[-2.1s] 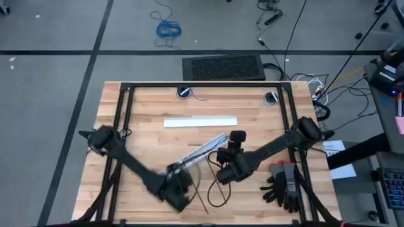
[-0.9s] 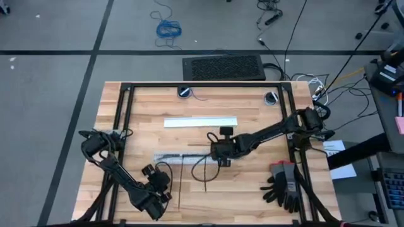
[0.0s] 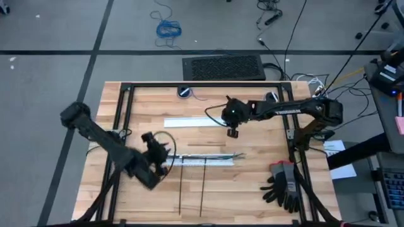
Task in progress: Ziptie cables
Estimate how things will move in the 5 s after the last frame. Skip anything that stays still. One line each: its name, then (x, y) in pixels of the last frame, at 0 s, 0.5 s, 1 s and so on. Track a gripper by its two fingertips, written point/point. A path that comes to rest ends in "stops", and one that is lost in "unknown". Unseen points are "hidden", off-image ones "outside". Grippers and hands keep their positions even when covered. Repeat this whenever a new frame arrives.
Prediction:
white duct cover: (200, 122) (200, 122) (200, 122) (204, 117) (211, 118) (214, 117) (217, 112) (221, 113) (227, 117) (232, 121) (235, 122)
left gripper: (157, 146)/(169, 150) (172, 127)/(179, 134) (179, 118)/(182, 127) (182, 112)/(183, 116) (188, 113)/(189, 117) (192, 113)/(193, 117) (195, 111)/(195, 115) (203, 112)/(204, 116) (215, 116)/(217, 119) (227, 119)/(229, 122) (230, 120)/(232, 122)
right gripper: (229, 119)/(229, 127) (227, 114)/(227, 124) (227, 116)/(227, 123) (229, 119)/(228, 125) (236, 119)/(235, 127) (236, 117)/(235, 127) (237, 116)/(236, 126) (239, 116)/(238, 126) (243, 117)/(241, 126) stops

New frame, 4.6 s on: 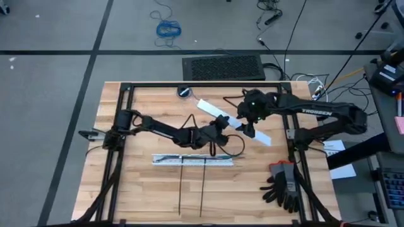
slotted white cable duct: (193, 160) (193, 160) (193, 160) (193, 160) (193, 160) (193, 160) (193, 160) (190, 156) (186, 148) (180, 138) (171, 138)
white duct cover: (234, 122) (236, 122) (237, 122) (237, 121) (239, 121) (243, 121) (247, 122) (248, 123) (247, 125) (247, 127) (245, 127)
dark cable bundle: (198, 158) (198, 158) (198, 158) (198, 158) (198, 158) (198, 158) (198, 158) (195, 153) (190, 146) (186, 137) (178, 136)
black zip tie: (181, 185) (181, 185) (181, 185) (181, 185) (181, 185) (181, 185) (181, 185) (179, 180) (174, 171) (166, 161) (161, 162)
black zip tie: (203, 187) (203, 187) (203, 187) (203, 187) (203, 187) (203, 187) (203, 187) (201, 181) (197, 172) (187, 163) (182, 162)
left gripper: (230, 120)/(232, 122) (230, 119)/(232, 122) (231, 119)/(233, 123) (229, 119)/(235, 127) (220, 125)/(226, 135) (206, 137)/(209, 146) (192, 149)/(193, 158) (184, 151)/(184, 158) (180, 146)/(180, 151) (173, 134)/(173, 139) (167, 128)/(168, 137)

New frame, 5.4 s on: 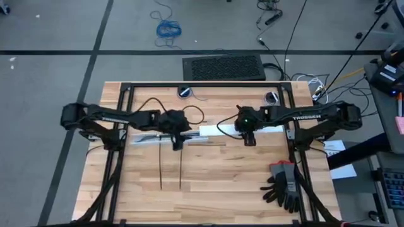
left gripper: (181, 131)/(182, 140) (186, 132)/(187, 141) (187, 131)/(187, 141) (190, 131)/(191, 140) stops
right gripper: (242, 125)/(242, 134) (241, 127)/(242, 136) (240, 127)/(241, 136) (240, 127)/(240, 135) (239, 126)/(240, 135) (237, 126)/(238, 135) (236, 126)/(237, 134) stops

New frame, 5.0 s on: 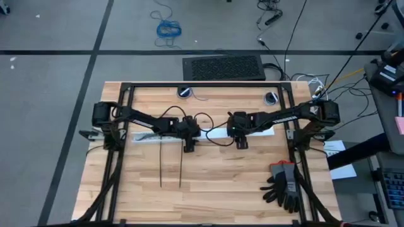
slotted white cable duct: (170, 136) (170, 136) (170, 136) (171, 136) (172, 136) (175, 135) (174, 136) (175, 135) (176, 136) (177, 136) (179, 136)
white duct cover: (234, 132) (234, 132) (233, 132) (234, 132) (235, 131) (236, 129) (235, 126) (236, 127) stops
dark cable bundle: (177, 134) (177, 134) (177, 134) (177, 134) (179, 134) (181, 133) (180, 134) (180, 132) (181, 133) (183, 133) (185, 133)
black zip tie: (160, 160) (160, 160) (160, 160) (161, 160) (163, 160) (164, 159) (166, 162) (168, 159) (170, 160) (172, 160) (174, 160)
black zip tie: (181, 160) (181, 160) (181, 160) (182, 160) (184, 159) (186, 158) (187, 159) (190, 157) (192, 156) (194, 156) (196, 156)
right gripper: (234, 127)/(234, 136) (233, 127)/(234, 137) (227, 127)/(227, 137) (218, 128)/(219, 137) (213, 127)/(214, 136) stops

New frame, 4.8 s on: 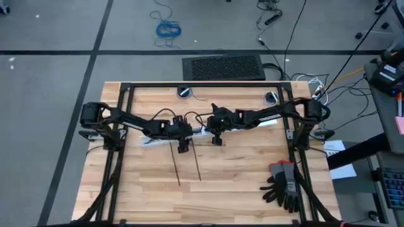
left gripper: (187, 131)/(189, 139) (188, 132)/(190, 139) (189, 132)/(191, 140) (190, 132)/(191, 140) (189, 132)/(191, 139) (189, 132)/(190, 140) (190, 132)/(192, 140) (192, 132)/(194, 140) (196, 132)/(197, 140) stops

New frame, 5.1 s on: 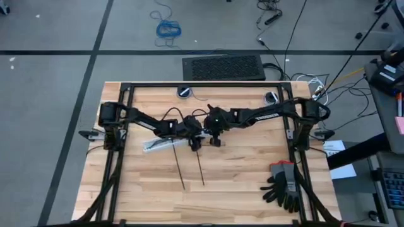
white duct cover: (239, 121) (240, 123) (239, 126) (237, 129) (237, 131) (237, 132) (237, 132) (237, 129) (232, 130) stops
black zip tie: (177, 163) (176, 163) (174, 162) (173, 162) (172, 162) (168, 160) (170, 160) stops
black zip tie: (199, 160) (198, 160) (196, 160) (195, 161) (194, 161) stops
left gripper: (198, 132)/(199, 140) (198, 131)/(199, 139) (198, 131)/(198, 139) (198, 132)/(198, 140) (194, 132)/(194, 140) (190, 133)/(190, 141) (192, 134)/(192, 141) stops

